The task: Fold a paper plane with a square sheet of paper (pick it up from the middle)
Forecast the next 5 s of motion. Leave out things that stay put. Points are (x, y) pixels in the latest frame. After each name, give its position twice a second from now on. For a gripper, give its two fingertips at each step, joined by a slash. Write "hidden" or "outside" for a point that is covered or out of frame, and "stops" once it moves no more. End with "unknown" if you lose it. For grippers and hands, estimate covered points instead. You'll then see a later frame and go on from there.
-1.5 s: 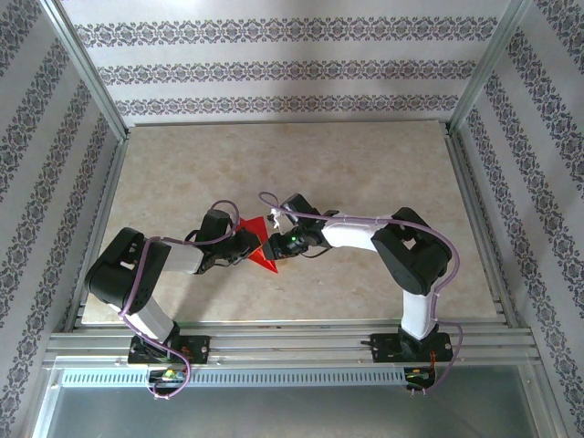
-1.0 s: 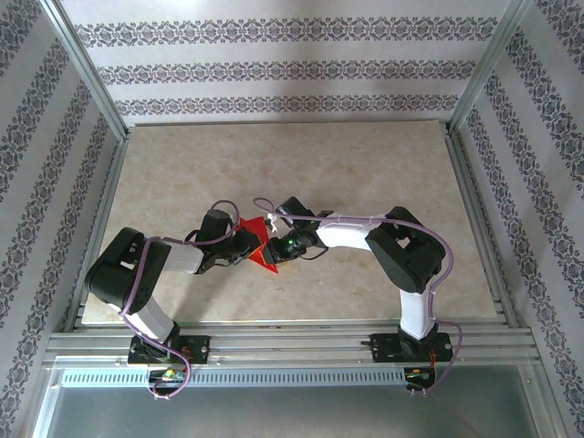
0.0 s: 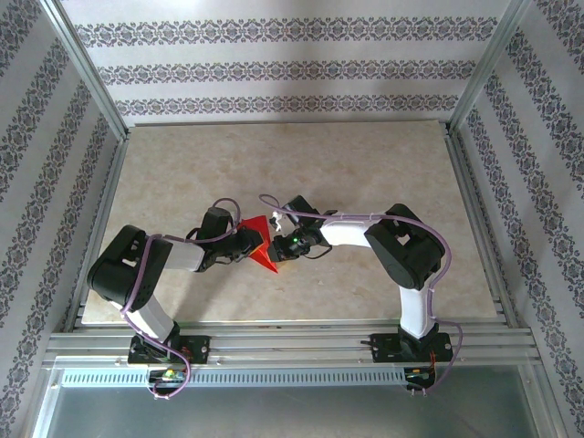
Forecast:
robot's right gripper: (270, 259)/(273, 259) (268, 259)/(273, 258) (269, 258)/(273, 258) (269, 258)/(273, 258) (269, 259)/(273, 258) (272, 256)/(279, 256) (277, 244)/(283, 245) (271, 241)/(277, 243) stops

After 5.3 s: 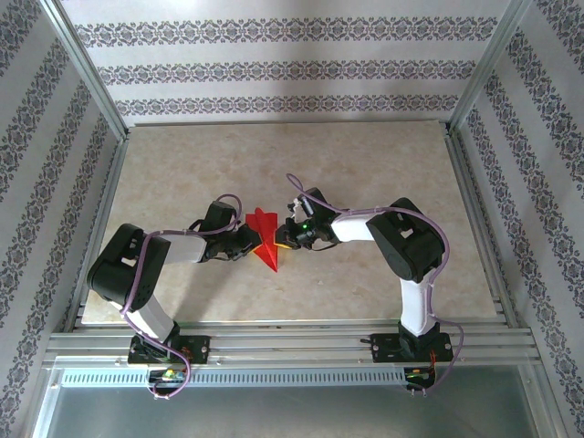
robot's left gripper: (259, 244)/(261, 243) (260, 241)/(262, 240) (266, 233)/(268, 231) (268, 238)/(270, 237) stops
robot's right gripper: (275, 242)/(276, 243) (275, 243)/(277, 244) (275, 244)/(277, 244) (276, 244)/(277, 244) (275, 244)/(277, 244) (278, 237)/(284, 239) (272, 249)/(274, 249) (270, 255)/(271, 255) (273, 258)/(274, 258) (274, 260)/(276, 260) (272, 256)/(274, 256)

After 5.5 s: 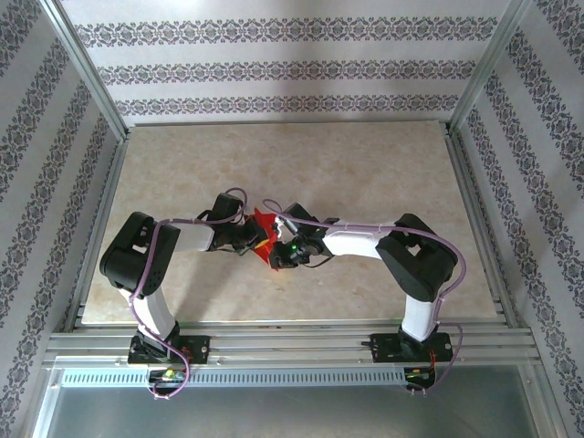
robot's left gripper: (267, 240)/(267, 240) (267, 240)/(267, 240) (267, 240)/(267, 240) (266, 240)/(267, 240) (266, 240)/(267, 240) (267, 240)/(267, 240) (267, 240)/(267, 240) (266, 240)/(267, 238) (263, 232)/(266, 231) (257, 221)/(260, 220) (258, 219)/(261, 218)

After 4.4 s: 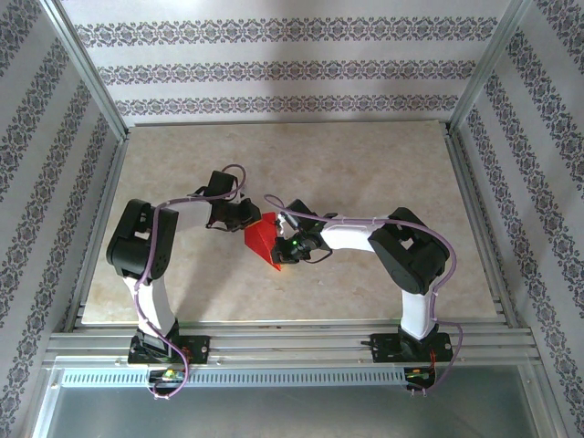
robot's left gripper: (258, 220)/(260, 219) (258, 220)/(260, 219) (253, 209)/(255, 208) (238, 194)/(240, 193) (264, 231)/(266, 230) (269, 238)/(270, 237) (262, 227)/(264, 226) (244, 206)/(246, 205) (254, 207)/(256, 207) (262, 230)/(263, 230) (261, 230)/(262, 230)

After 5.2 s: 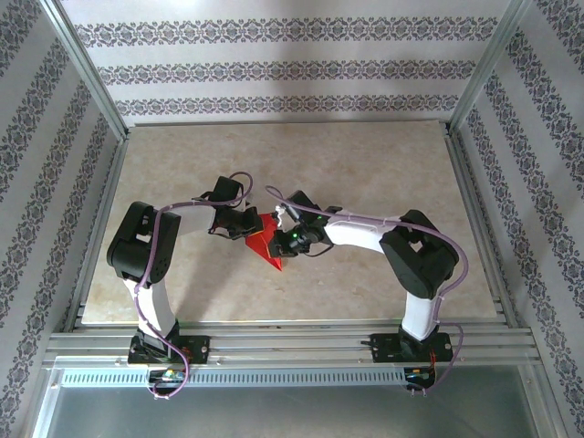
red folded paper: (262, 237) (262, 237) (263, 237) (262, 236) (262, 236) (261, 235) (261, 235) (261, 235) (261, 233) (258, 230) (240, 217)
robot's left gripper: (261, 230)/(262, 230) (261, 230)/(262, 230) (260, 230)/(261, 230) (260, 230)/(260, 230) (260, 230)/(260, 230) (257, 223)/(263, 220) (249, 236)/(262, 227) (259, 231)/(266, 224) (266, 228)/(269, 225) (265, 225)/(266, 224) (234, 204)/(236, 204)
robot's right gripper: (270, 255)/(272, 255) (266, 248)/(266, 248) (268, 250)/(268, 250) (273, 258)/(273, 258) (284, 270)/(284, 270) (285, 249)/(291, 249) (282, 229)/(292, 230) (280, 227)/(291, 228) (280, 226)/(291, 228) (281, 224)/(296, 226) (307, 200)/(326, 202)

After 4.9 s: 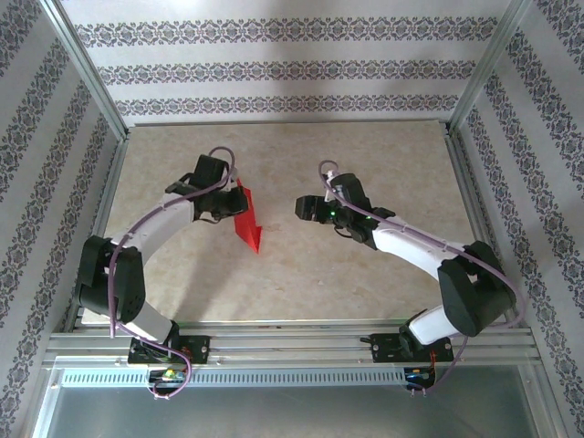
red folded paper: (246, 217) (217, 215) (227, 222) (243, 228) (253, 228) (256, 225) (257, 223) (259, 222) (261, 225) stops
robot's left gripper: (245, 208)/(246, 207) (223, 205)/(224, 205) (246, 216)/(247, 216) (253, 222)/(260, 227) (279, 228)/(295, 229) (233, 238)/(243, 237) (234, 232)/(237, 232) (238, 234)/(243, 234) (243, 242)/(247, 241) stops
robot's right gripper: (298, 205)/(318, 207) (322, 198)/(342, 203) (348, 195)/(367, 204) (356, 198)/(375, 208) (347, 204)/(367, 214) (305, 212)/(328, 218) (294, 216)/(315, 222) (292, 216)/(312, 223) (282, 227)/(296, 236) (273, 233)/(280, 239) (268, 231)/(272, 236)

